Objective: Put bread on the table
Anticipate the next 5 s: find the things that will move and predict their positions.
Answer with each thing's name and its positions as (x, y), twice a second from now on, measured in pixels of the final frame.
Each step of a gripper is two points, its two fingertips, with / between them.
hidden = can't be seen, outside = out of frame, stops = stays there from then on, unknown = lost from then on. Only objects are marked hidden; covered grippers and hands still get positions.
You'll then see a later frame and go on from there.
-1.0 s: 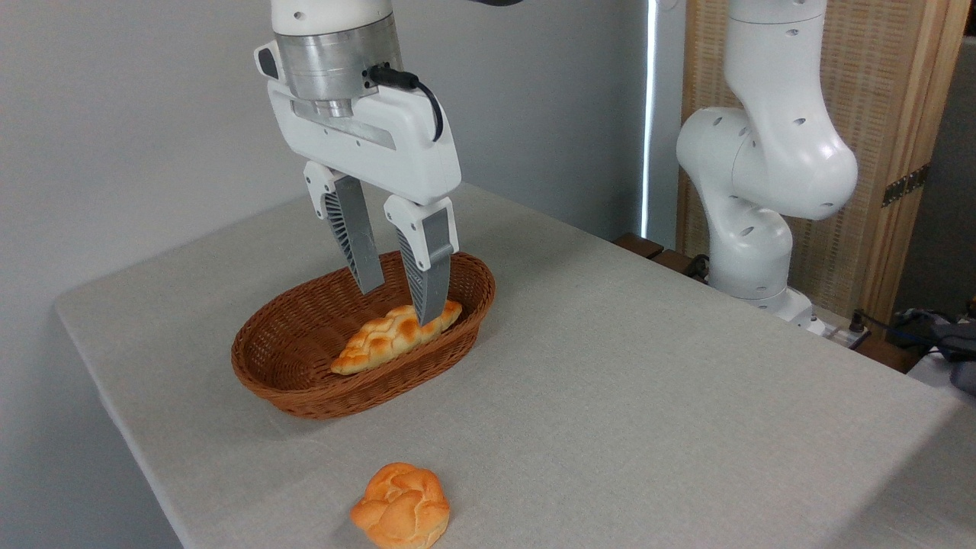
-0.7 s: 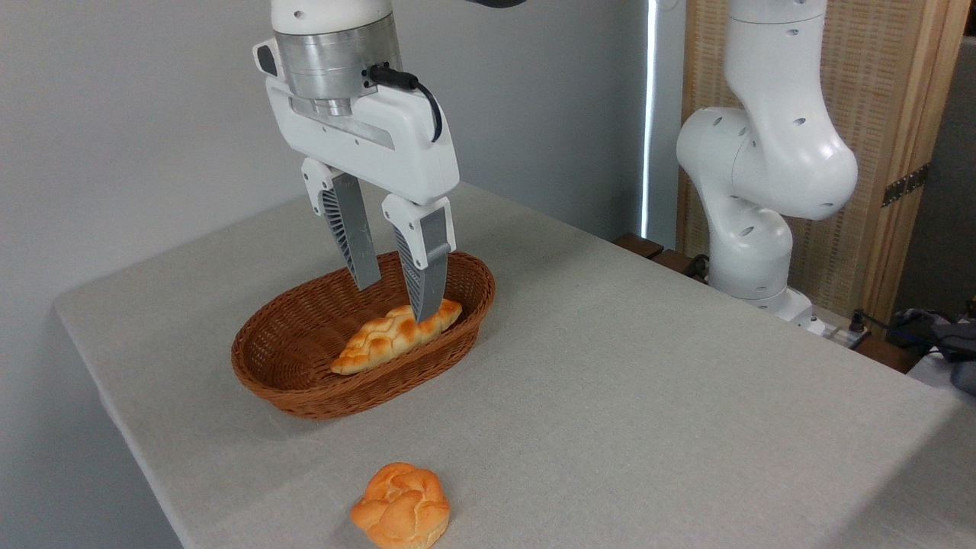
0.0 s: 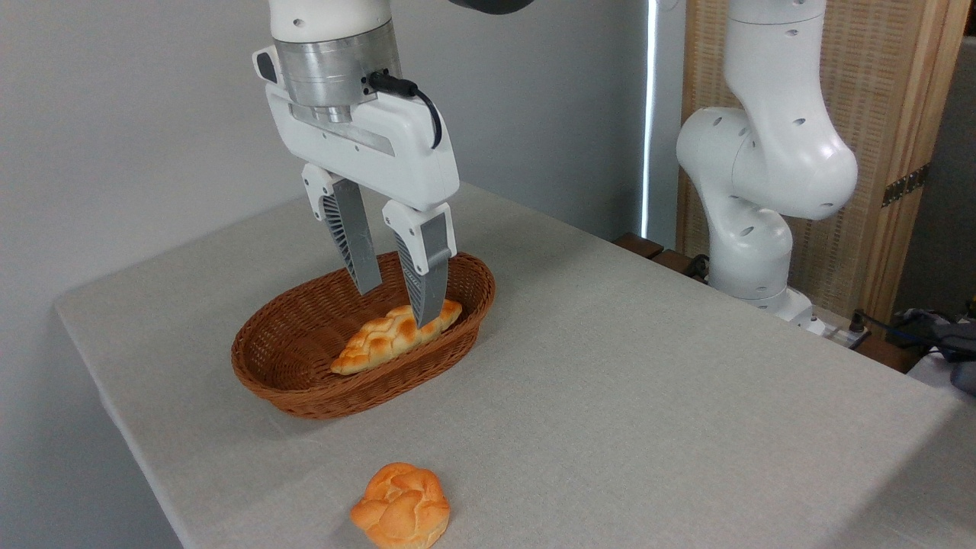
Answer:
long braided bread loaf: (395, 337) (395, 337) (395, 337) (395, 337) (395, 337) (393, 337) (392, 337) (392, 339) (392, 340) (402, 324) (394, 302)
robot gripper: (371, 290)/(427, 323) (372, 302)/(429, 339) (360, 271)/(415, 307) (383, 280)/(424, 317) (398, 294)/(435, 329) (399, 314)/(434, 341) (399, 320)/(432, 345) (402, 323)/(430, 344) (406, 326)/(427, 343) (414, 306)/(433, 321) (402, 278)/(425, 294)

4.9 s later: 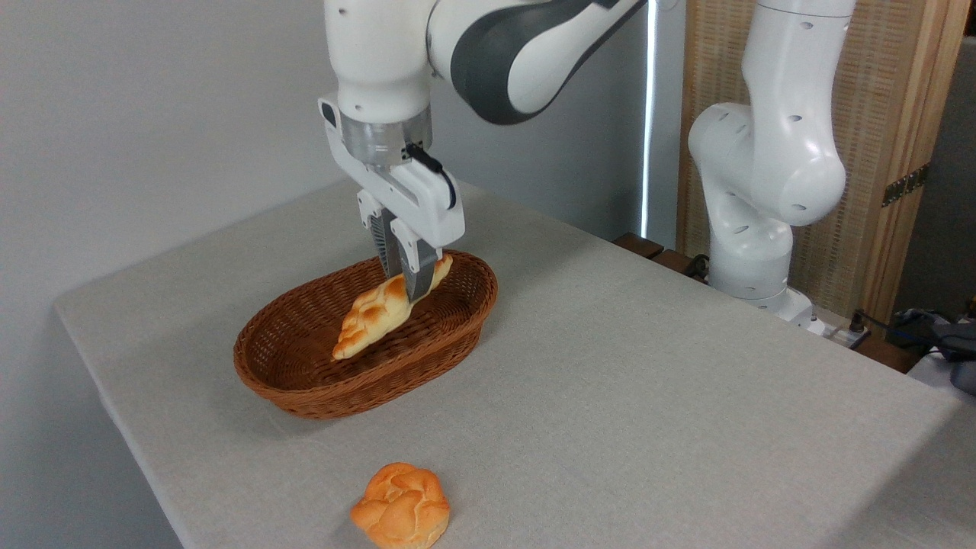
long braided bread loaf: (389, 307) (415, 282) (466, 319) (517, 355) (560, 389) (570, 410) (581, 432) stops
robot gripper: (396, 284)/(419, 299) (425, 256)/(450, 273) (461, 287)/(490, 307) (496, 317)/(529, 340) (516, 336)/(554, 362) (471, 306)/(515, 334) (427, 276)/(477, 306) (377, 253)/(428, 286) (361, 255)/(410, 290) (367, 262)/(416, 297) (371, 262)/(422, 296)

